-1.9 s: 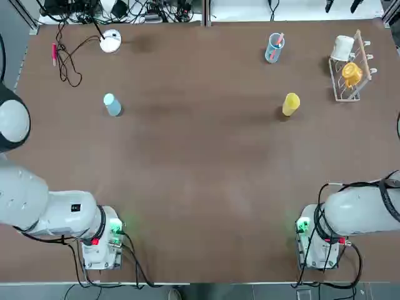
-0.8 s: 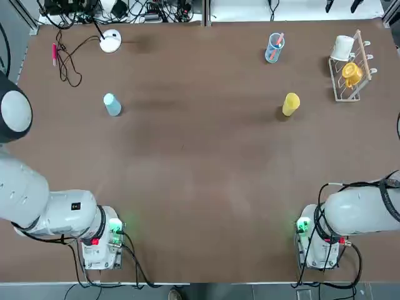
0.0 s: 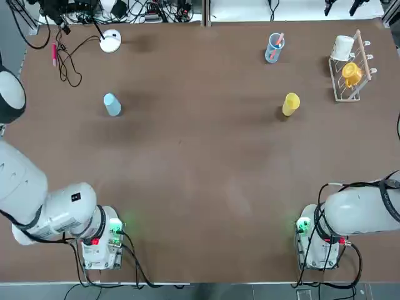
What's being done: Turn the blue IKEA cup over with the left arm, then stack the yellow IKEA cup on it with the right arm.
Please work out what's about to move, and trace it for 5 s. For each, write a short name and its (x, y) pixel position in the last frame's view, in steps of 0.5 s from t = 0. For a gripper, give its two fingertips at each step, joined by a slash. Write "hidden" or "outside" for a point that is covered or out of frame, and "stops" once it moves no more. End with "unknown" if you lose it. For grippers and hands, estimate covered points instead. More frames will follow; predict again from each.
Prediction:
light blue cup: (112, 105) (112, 105) (112, 105) (112, 105) (112, 105) (112, 105) (114, 104) (115, 103) (116, 103) (118, 97) (112, 79)
left gripper: (69, 22)/(68, 33) (74, 39)/(71, 50) (82, 62)/(76, 75) (92, 79)/(87, 96) (102, 96)/(98, 114) (107, 89)/(105, 108) (114, 91)/(110, 111) (119, 94)/(115, 112) (123, 96)/(118, 112) (124, 91)/(120, 105) (119, 74)/(114, 88)
right gripper: (326, 16)/(351, 16) (321, 37)/(344, 37) (308, 61)/(329, 61) (301, 77)/(321, 77) (294, 92)/(312, 92) (292, 99)/(308, 98) (296, 97)/(308, 99) (294, 99)/(305, 101) (293, 101)/(302, 103) (290, 103)/(297, 104) (292, 101)/(298, 102)

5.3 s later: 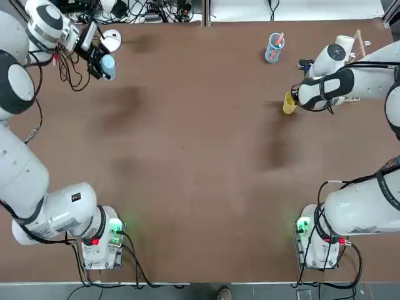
light blue cup: (108, 67) hidden hidden hidden hidden (200, 104) (204, 113) (204, 114) (203, 115) hidden hidden
yellow cup: (291, 103) (291, 100) (292, 97) (291, 92) (289, 86) (288, 83) (288, 84) (288, 84) (284, 79) (276, 72) (260, 69)
left gripper: (115, 64)/(110, 78) (139, 60)/(127, 70) (162, 56)/(143, 61) (179, 64)/(172, 65) (191, 80)/(208, 76) (189, 99)/(208, 97) (194, 107)/(213, 106) (194, 106)/(212, 102) (194, 103)/(210, 96) (183, 92)/(201, 86) (144, 64)/(158, 58)
right gripper: (294, 99)/(298, 101) (295, 97)/(299, 98) (297, 94)/(301, 96) (296, 90)/(300, 91) (294, 84)/(298, 86) (293, 81)/(297, 83) (293, 82)/(297, 83) (293, 82)/(297, 83) (289, 77)/(293, 78) (281, 71)/(284, 72) (265, 68)/(269, 69)

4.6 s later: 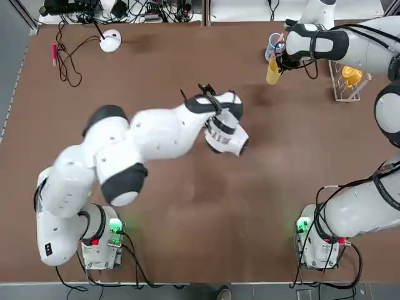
yellow cup: (274, 71) (256, 69) (237, 69) (216, 81) (205, 96) (203, 104) (203, 105) (204, 107) (204, 110) stops
left gripper: (181, 89)/(199, 84) (135, 58)/(148, 52) (108, 32)/(123, 34) outside outside outside outside outside outside outside outside
right gripper: (279, 69)/(283, 71) (261, 67)/(265, 68) (241, 68)/(245, 69) (220, 80)/(224, 81) (209, 94)/(213, 95) (207, 101)/(211, 102) (207, 102)/(211, 104) (207, 101)/(212, 104) (208, 98)/(215, 102) (212, 87)/(227, 92) (233, 69)/(250, 72)

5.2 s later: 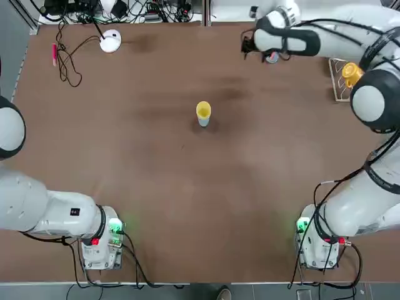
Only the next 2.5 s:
right gripper: (245, 59)/(262, 62) (277, 47)/(295, 50) (321, 18)/(343, 21) (332, 4)/(356, 10) (327, 1)/(351, 7) (326, 0)/(351, 5)

